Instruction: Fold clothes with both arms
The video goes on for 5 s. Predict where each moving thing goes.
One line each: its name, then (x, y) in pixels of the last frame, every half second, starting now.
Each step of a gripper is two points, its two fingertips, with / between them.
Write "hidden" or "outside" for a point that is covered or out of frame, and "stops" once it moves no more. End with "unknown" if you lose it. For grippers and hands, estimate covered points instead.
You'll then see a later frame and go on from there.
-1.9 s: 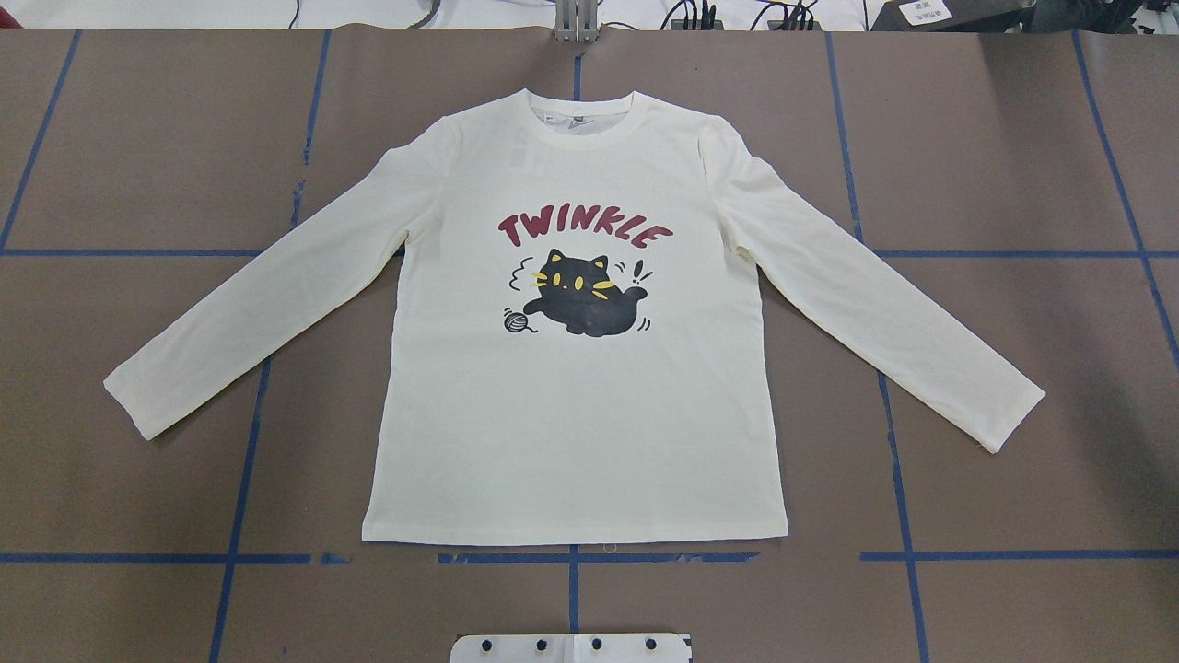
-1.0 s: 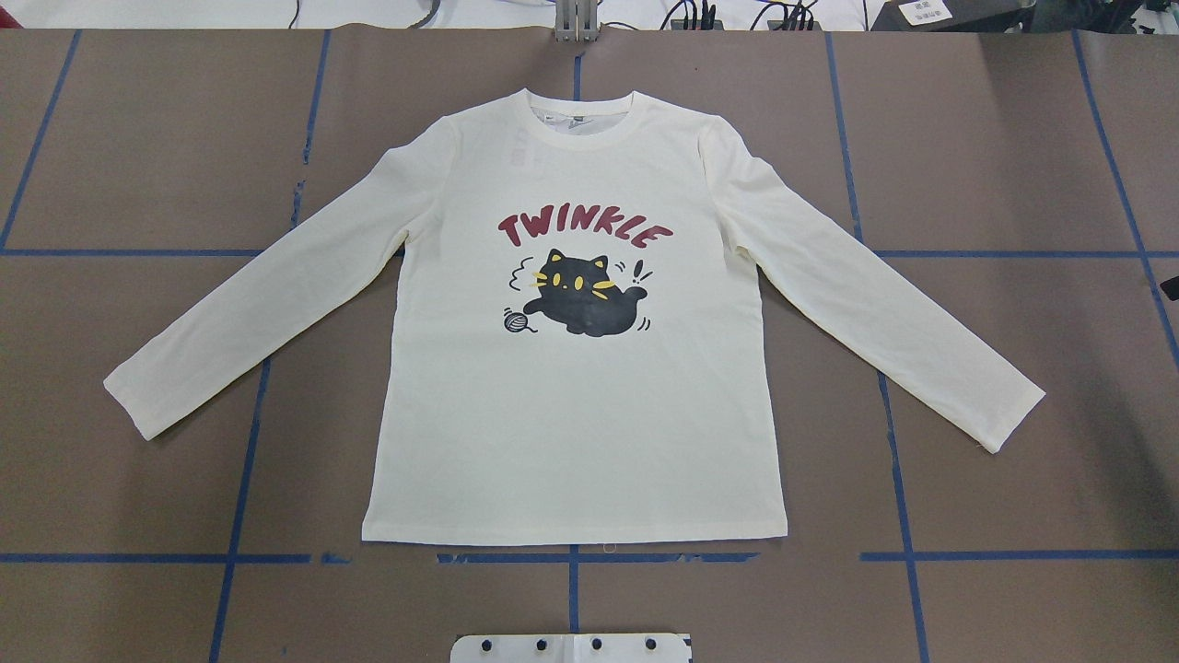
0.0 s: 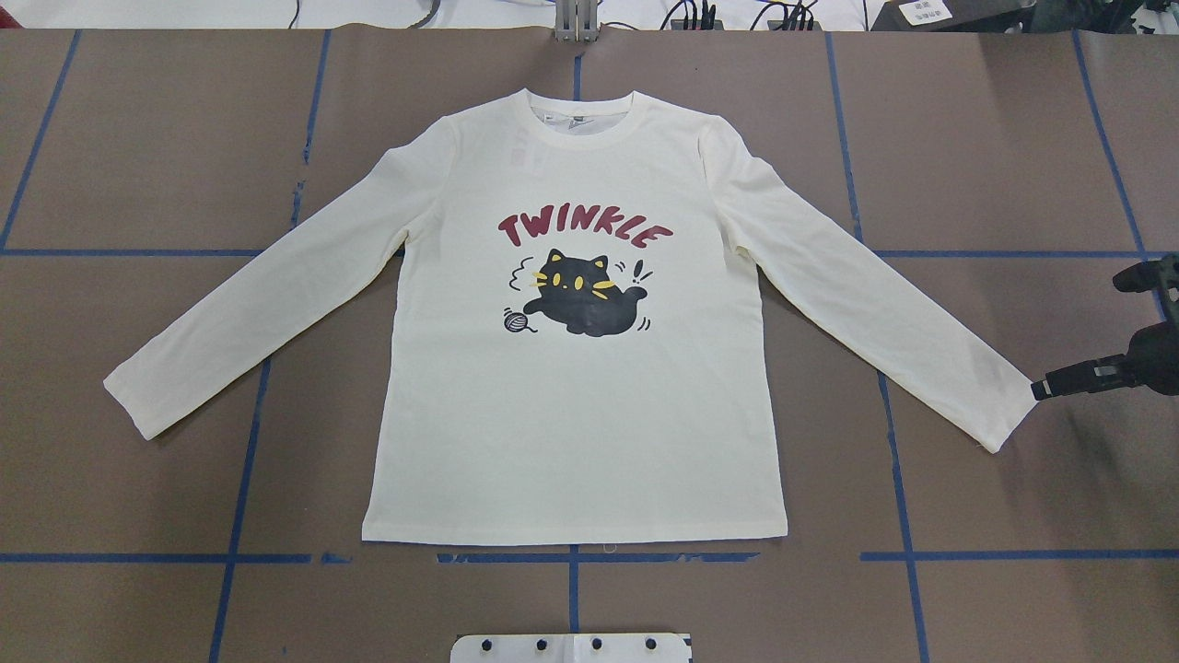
white long-sleeve cat shirt: (575, 319) (575, 319) (575, 319) (575, 319) (573, 318) (563, 317) (536, 318) (528, 320) stops
robot's right gripper: (1034, 391)/(1084, 384) (1018, 391)/(1066, 387) (1012, 399)/(1059, 395) (1018, 403)/(1043, 400) (1019, 396)/(1020, 396) (919, 311)/(920, 311) (649, 204)/(650, 205) (407, 229)/(410, 230) (361, 234)/(398, 242) (405, 215)/(481, 238) (631, 217)/(699, 233)

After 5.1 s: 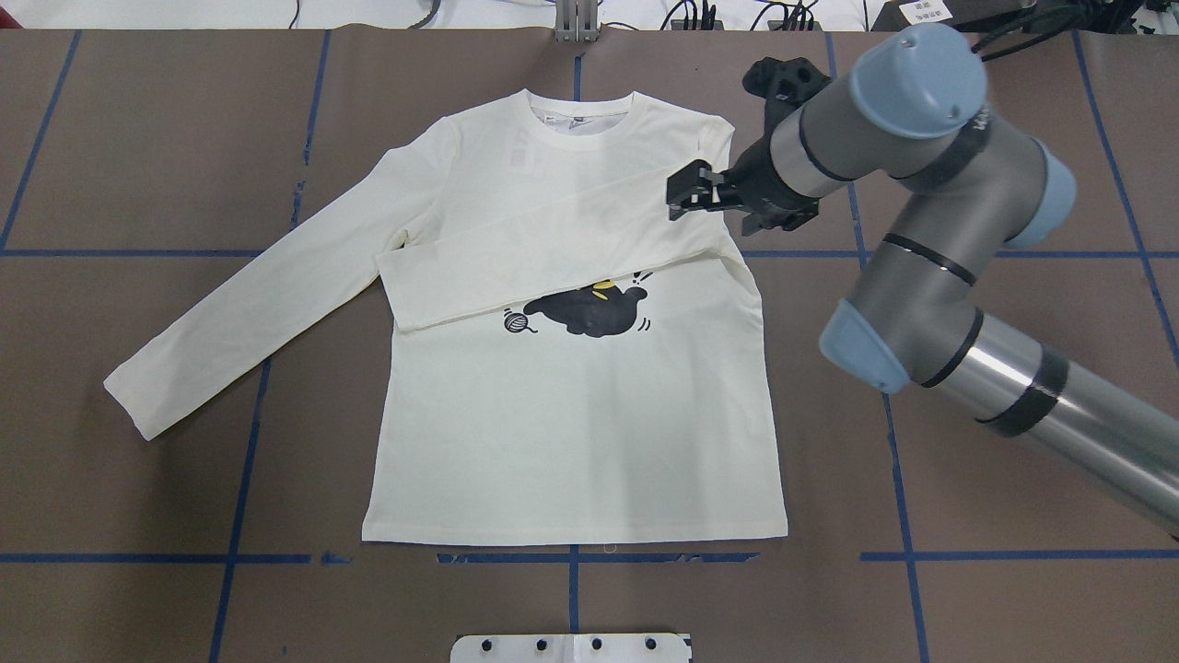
white long-sleeve cat shirt: (527, 320) (527, 320) (527, 320) (527, 320) (527, 320) (527, 320) (534, 320) (545, 319) (568, 322) stops
robot's left gripper: outside outside/(50, 311) (58, 352)/(110, 352) (90, 373)/(133, 373) (99, 378)/(136, 379) (114, 375)/(142, 376) (148, 367)/(149, 367) (247, 293)/(248, 292) (492, 179)/(493, 178) (676, 220)/(677, 219) (697, 255)/(712, 237)
robot's right gripper: (670, 214)/(736, 229) (824, 210)/(887, 213) (837, 211)/(899, 212) (835, 210)/(897, 212) (834, 210)/(897, 212) (831, 208)/(894, 210) (833, 208)/(896, 210) (853, 214)/(916, 216) (927, 218)/(986, 219) (962, 241)/(1018, 239) (972, 250)/(1027, 248)

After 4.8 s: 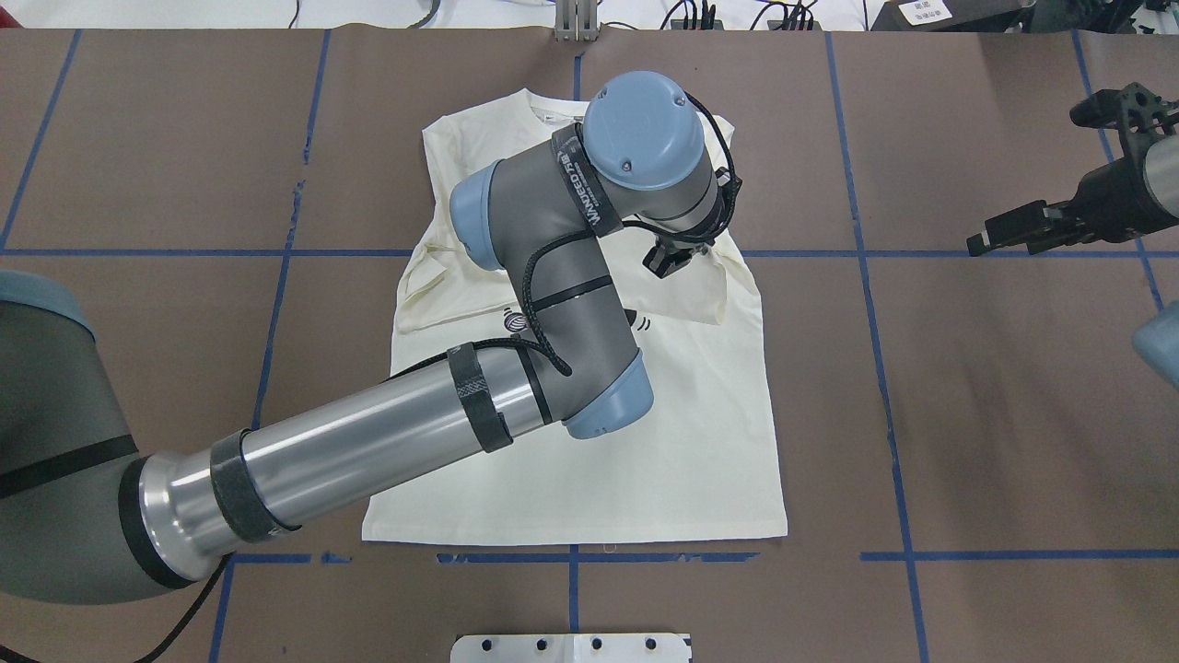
robot's left gripper: (703, 243)/(707, 239) (669, 273)/(711, 225) (513, 296)/(572, 247) (391, 246)/(461, 215) (353, 219)/(424, 196) (354, 217)/(426, 192) (352, 221)/(424, 196) (351, 224)/(422, 200) (351, 226)/(423, 201) (351, 233)/(422, 206) (347, 355)/(413, 320)
robot's right gripper: (970, 248)/(1025, 246) (972, 251)/(1027, 249) (867, 270)/(927, 275) (710, 388)/(773, 405) (709, 460)/(772, 476) (755, 500)/(815, 517) (759, 518)/(805, 531) (758, 519)/(799, 530) (769, 521)/(785, 526) (776, 522)/(777, 523) (779, 519)/(781, 520)

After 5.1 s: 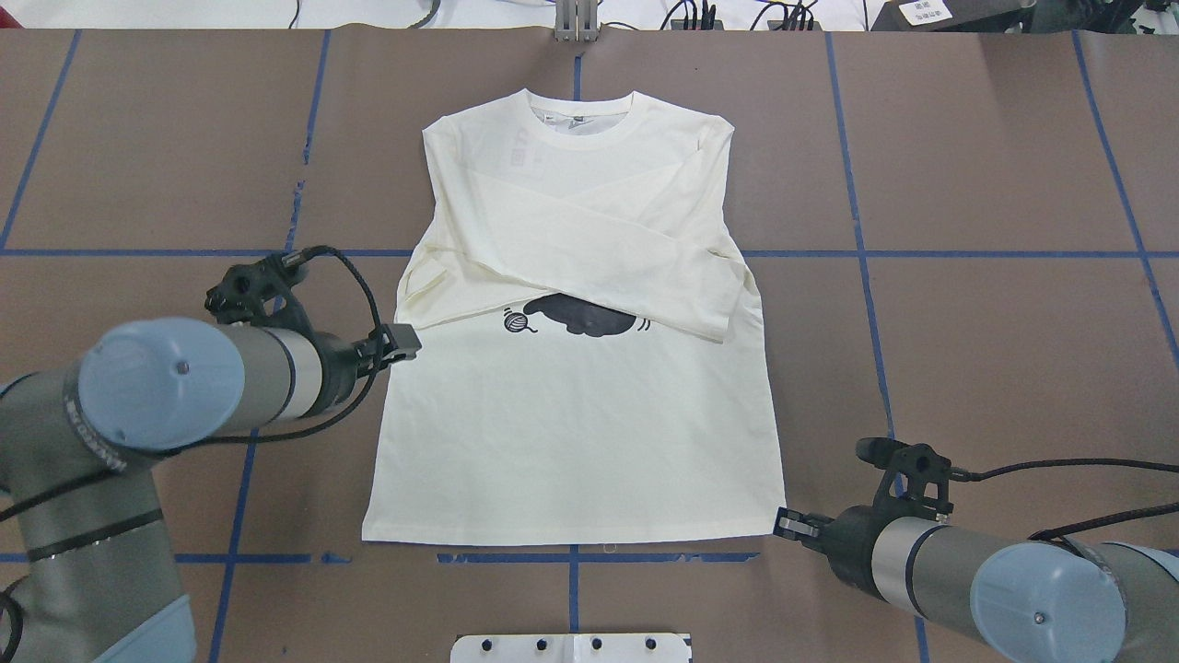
white long-sleeve cat shirt: (577, 326) (577, 326) (577, 326) (577, 326) (577, 326) (581, 352) (586, 383) (591, 403) (591, 360) (588, 311) (586, 278)
robot's left gripper: (345, 385)/(410, 350) (338, 494)/(400, 458) (344, 534)/(401, 500) (348, 535)/(400, 505) (372, 526)/(383, 519) (381, 524)/(382, 524) (385, 546)/(385, 546) (381, 586)/(381, 586) (404, 383)/(405, 382) (380, 234)/(381, 234) (390, 211)/(391, 211)
robot's right gripper: (780, 519)/(781, 520) (779, 518)/(780, 519) (778, 519)/(780, 519) (779, 518)/(781, 518) (778, 518)/(780, 518) (777, 517)/(779, 517) (794, 567)/(795, 567) (799, 600)/(800, 600) (772, 449)/(773, 450) (761, 269)/(762, 269) (762, 198)/(763, 199)

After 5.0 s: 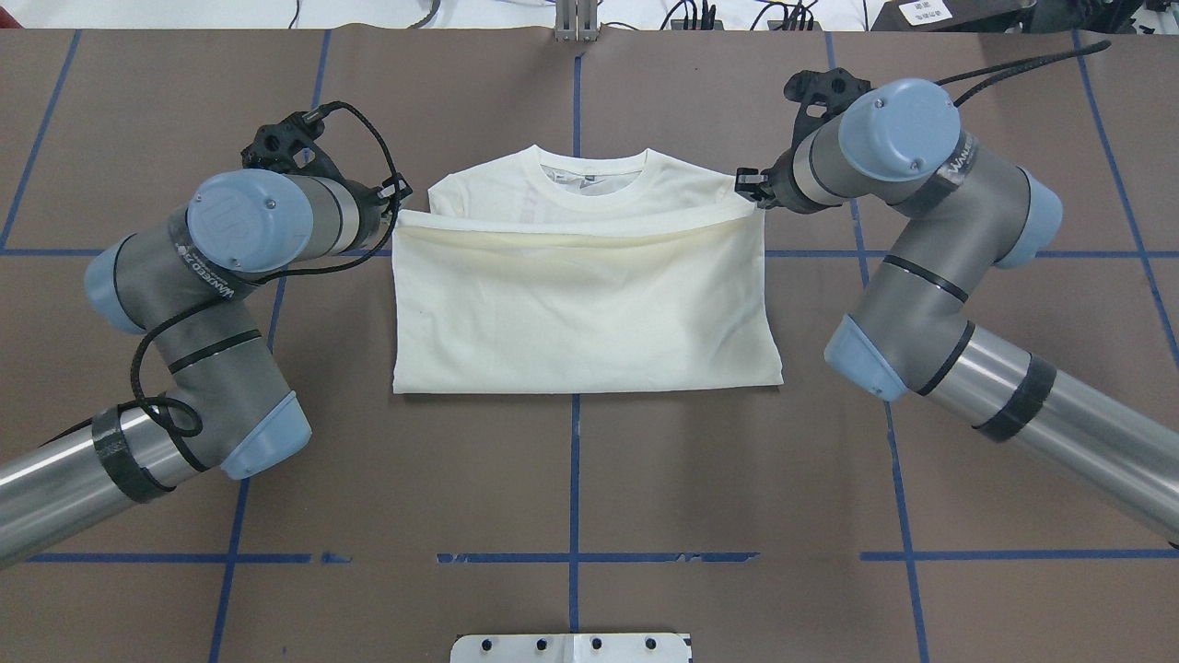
robot's left gripper: (389, 211)/(390, 211) (393, 206)/(394, 206) (402, 200)/(403, 200) (396, 202)/(410, 192) (375, 205)/(399, 190) (379, 208)/(403, 194) (377, 210)/(401, 196) (386, 204)/(411, 188) (389, 201)/(413, 185) (389, 205)/(413, 190) (392, 210)/(416, 195)
robot's right gripper: (761, 202)/(763, 202) (759, 173)/(761, 173) (765, 165)/(766, 165) (762, 167)/(764, 167) (757, 163)/(760, 163) (735, 187)/(789, 194) (738, 285)/(798, 302) (762, 314)/(811, 334) (751, 330)/(795, 350) (751, 346)/(776, 357) (762, 352)/(762, 352)

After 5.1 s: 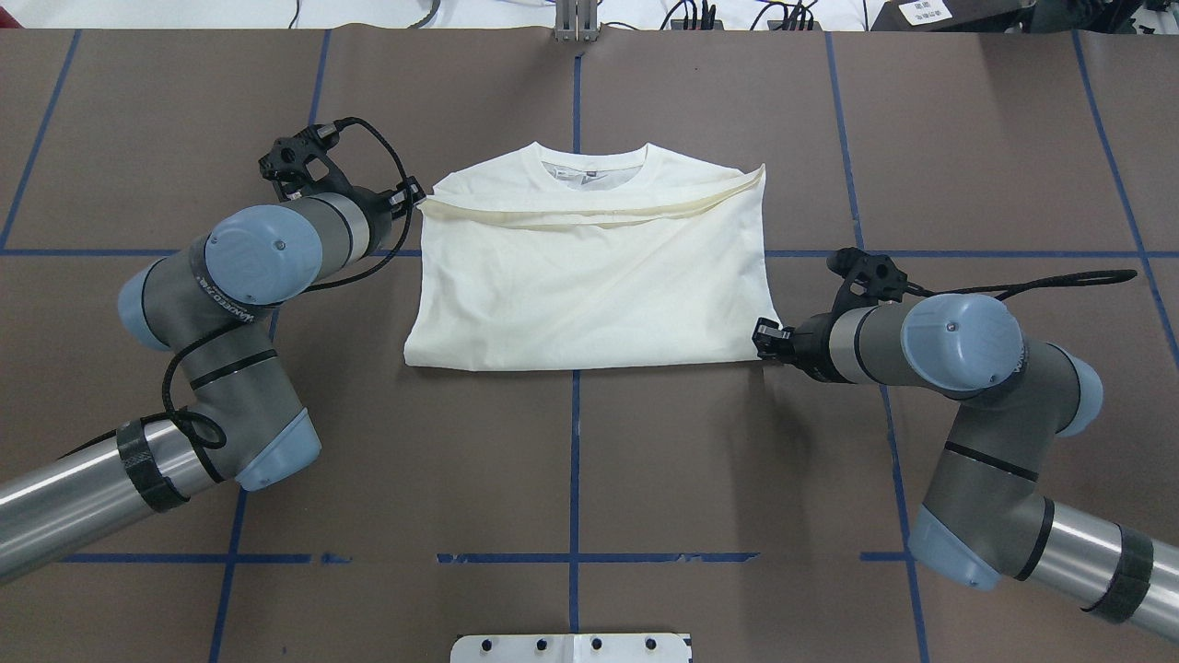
white long-sleeve cat shirt: (595, 265) (595, 265) (595, 265) (595, 265) (595, 266) (616, 297) (669, 386) (696, 470) (700, 484) stops
robot's left gripper: (391, 210)/(416, 195) (393, 217)/(418, 202) (394, 221)/(419, 206) (395, 221)/(420, 207) (395, 222)/(420, 207) (400, 221)/(425, 206) (423, 230)/(448, 215) (470, 278)/(497, 256) (507, 402)/(536, 375) (505, 452)/(538, 425) (490, 445)/(522, 419)
robot's right gripper: (762, 350)/(762, 350) (759, 333)/(774, 341) (761, 323)/(790, 338) (763, 325)/(792, 340) (775, 336)/(776, 336) (784, 400)/(785, 400) (784, 591)/(785, 591) outside (779, 543)/(833, 557) (774, 456)/(838, 480) (776, 443)/(840, 468)

